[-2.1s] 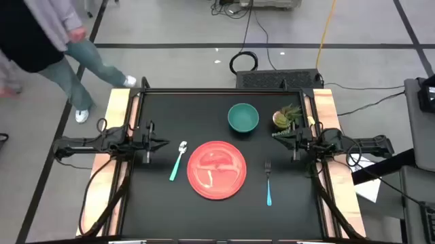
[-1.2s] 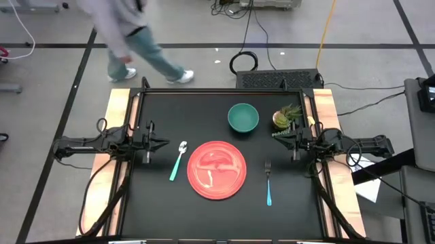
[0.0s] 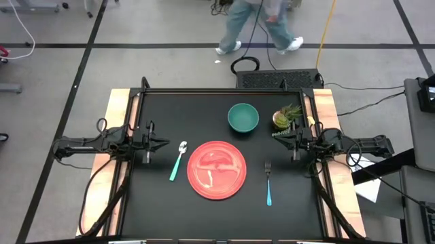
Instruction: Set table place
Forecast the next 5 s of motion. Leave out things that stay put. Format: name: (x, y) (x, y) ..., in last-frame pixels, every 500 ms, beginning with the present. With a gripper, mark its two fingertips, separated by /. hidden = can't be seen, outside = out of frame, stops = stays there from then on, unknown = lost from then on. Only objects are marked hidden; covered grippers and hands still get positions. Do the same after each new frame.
left gripper: (169, 142)/(169, 141) (169, 142)/(169, 141) (169, 142)/(169, 141) (169, 142)/(169, 141) (168, 140)/(168, 139) (167, 137)/(167, 136) (168, 133)/(168, 132) (173, 119)/(173, 117) (197, 114)/(197, 113) (213, 112)/(213, 110) (226, 110)/(226, 108)

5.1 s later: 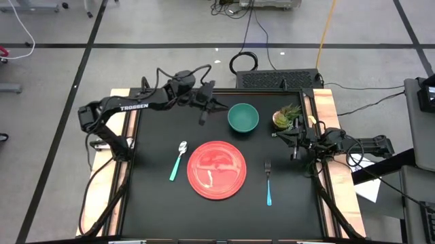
left gripper: (228, 109)/(229, 107) (236, 103)/(237, 101) (243, 97)/(244, 95) (236, 100)/(239, 94) (230, 109)/(236, 100) (230, 122)/(238, 111) (228, 127)/(238, 118) stops

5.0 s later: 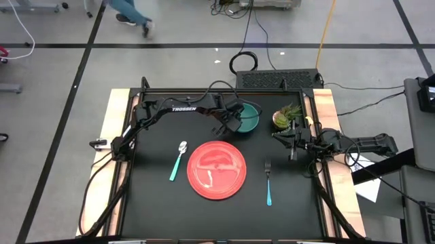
green bowl: (243, 118) (244, 117) (243, 117) (242, 117) (240, 124) (237, 130) (231, 129) (224, 135) (220, 145) (219, 152) (216, 156)
left gripper: (229, 127)/(237, 121) (232, 125)/(234, 123) (231, 125)/(233, 123) (229, 125)/(231, 123) (226, 130)/(228, 128) (222, 137)/(225, 135) (215, 135)/(217, 133) (208, 141)/(210, 138) (205, 151)/(207, 148) (204, 159)/(206, 156) (201, 162)/(203, 160)

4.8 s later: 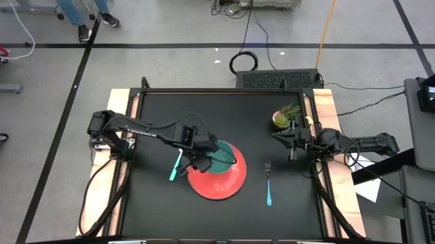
green bowl: (217, 157) (212, 154) (210, 157) (211, 161) (213, 165) stops
left gripper: (203, 163)/(205, 161) (197, 161)/(199, 158) (195, 163)/(197, 160) (197, 167)/(199, 164) (199, 171)/(201, 168) (199, 173)/(201, 170) stops

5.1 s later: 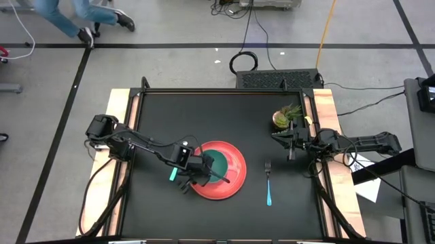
left gripper: (198, 175)/(203, 168) (196, 177)/(206, 165) (197, 176)/(206, 164) (197, 175)/(206, 162) (195, 173)/(204, 159) (185, 168)/(190, 158) (186, 162)/(186, 160) (183, 164)/(183, 162) (179, 163)/(180, 161) (177, 158)/(178, 156) (176, 157)/(177, 155)

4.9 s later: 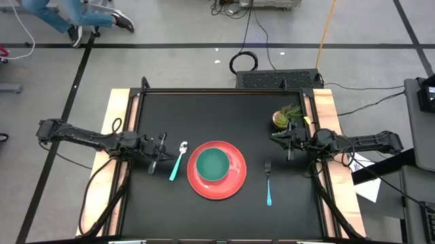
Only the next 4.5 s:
left gripper: (177, 158)/(177, 157) (174, 152)/(174, 151) (173, 143)/(173, 142) stops
right gripper: (269, 137)/(269, 138) (269, 137)/(269, 138) (269, 137)/(269, 138) (268, 138)/(268, 140) (265, 139)/(265, 142) (262, 138)/(262, 144) (259, 137)/(259, 147) (256, 142)/(258, 154) (254, 142)/(256, 154) (258, 150)/(262, 163)

